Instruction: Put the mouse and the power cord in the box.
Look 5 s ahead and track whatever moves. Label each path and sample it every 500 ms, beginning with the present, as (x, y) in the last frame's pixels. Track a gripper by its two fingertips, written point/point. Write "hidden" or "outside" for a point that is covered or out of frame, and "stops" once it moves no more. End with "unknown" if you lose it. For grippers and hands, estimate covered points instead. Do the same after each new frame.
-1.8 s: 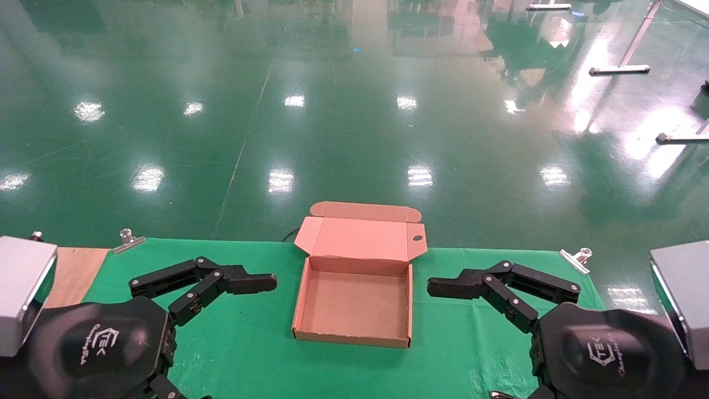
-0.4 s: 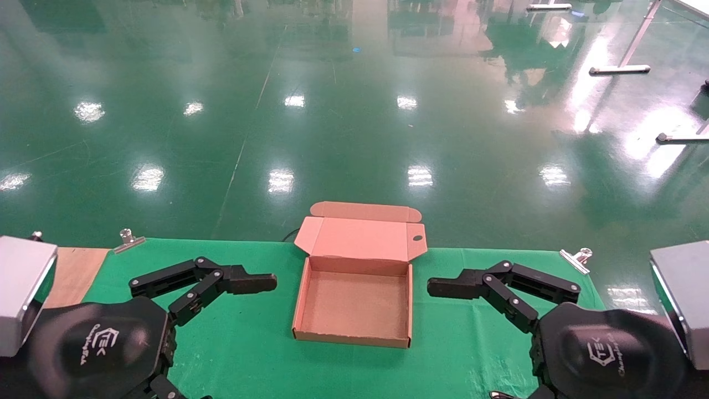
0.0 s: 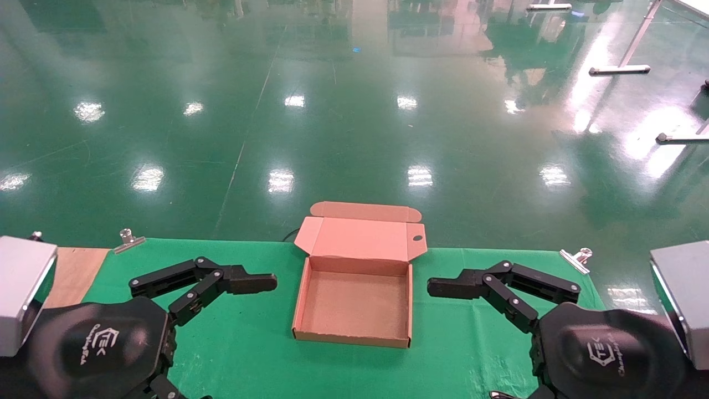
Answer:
robot's left gripper: (263, 396)/(265, 295) (263, 396)/(265, 295) (263, 396)/(265, 295) (263, 396)/(265, 295) (262, 396)/(265, 295) (263, 397)/(265, 296) outside/(249, 367) outside/(181, 365) outside/(182, 377) stops
robot's right gripper: outside/(435, 317) outside/(435, 317) outside/(435, 317) outside/(435, 317) outside/(435, 317) outside/(435, 317) outside/(427, 370) outside/(481, 383) outside/(511, 374) outside/(513, 380) outside/(516, 384)

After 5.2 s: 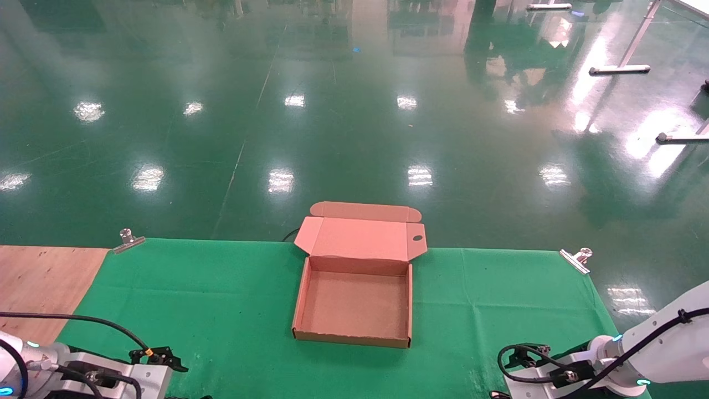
black power cord: hidden hidden hidden hidden (158, 377) (243, 245) (311, 183) (348, 224) (358, 265) (363, 284) (363, 288)
black wired mouse: hidden hidden hidden hidden (514, 350) (464, 289) (444, 249) (464, 244) (476, 260) (446, 263) (399, 273)
robot's left gripper: outside/(177, 381) outside/(170, 388) outside outside (146, 375)/(150, 366) (214, 240)/(217, 231) (296, 197)/(298, 188) (339, 223)/(339, 216) (350, 266)/(350, 259) (355, 274)/(354, 265) (333, 257)/(325, 237)
robot's right gripper: outside/(515, 384) outside/(514, 389) outside/(516, 396) outside/(513, 390) (479, 328)/(478, 324) (437, 249)/(436, 244) (415, 213)/(415, 209) (434, 205)/(433, 201) (450, 227)/(450, 223) (445, 240)/(445, 237) (419, 249)/(418, 246)

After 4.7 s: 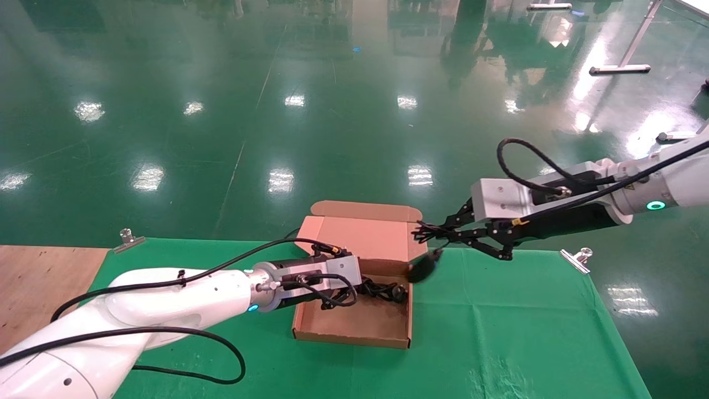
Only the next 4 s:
black wired mouse: (425, 262) (381, 281) (336, 300) (324, 308) (335, 308) (339, 311) stops
robot's left gripper: (356, 270)/(354, 258) (285, 246)/(273, 219) (166, 258)/(143, 219) (155, 279)/(130, 238) (159, 280)/(134, 239) (159, 280)/(135, 239) (174, 277)/(151, 234) (204, 279)/(186, 229) (230, 300)/(217, 238)
robot's right gripper: (439, 244)/(439, 240) (395, 256)/(394, 252) (325, 278)/(324, 275) (332, 296)/(331, 293) (357, 295)/(357, 291) (356, 297)/(355, 286) (349, 322)/(350, 293) (339, 344)/(350, 299) (351, 348)/(367, 293)

